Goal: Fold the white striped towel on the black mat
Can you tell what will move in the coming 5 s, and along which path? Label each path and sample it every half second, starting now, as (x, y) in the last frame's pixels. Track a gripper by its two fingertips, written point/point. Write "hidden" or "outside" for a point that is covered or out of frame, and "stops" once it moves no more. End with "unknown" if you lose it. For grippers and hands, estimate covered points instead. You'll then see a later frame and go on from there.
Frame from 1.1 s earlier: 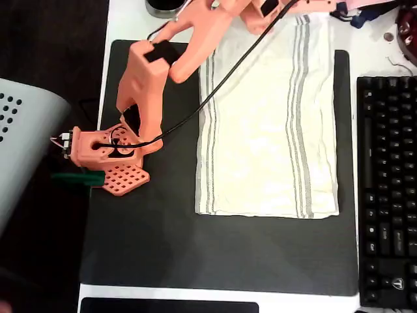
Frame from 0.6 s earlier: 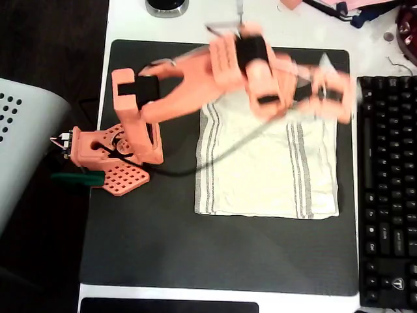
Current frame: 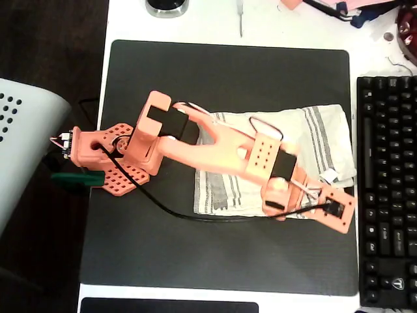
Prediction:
white striped towel: (274, 163) (274, 163) (274, 163) (274, 163) (269, 162) (265, 164) stops
pink robot gripper: (287, 196)/(289, 192) (274, 196)/(276, 191) (278, 191)/(283, 175) (283, 194)/(288, 177) (275, 183)/(277, 178) (265, 187)/(267, 181) (264, 201)/(268, 190) (236, 172)/(239, 161) (208, 152)/(209, 144) (202, 150)/(203, 144) (200, 151)/(200, 145)

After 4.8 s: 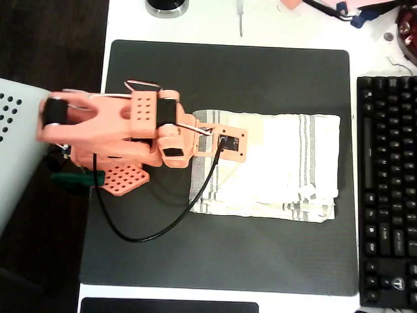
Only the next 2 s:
pink robot gripper: (197, 150)/(198, 145) (204, 151)/(204, 146) (210, 153)/(210, 147) stops

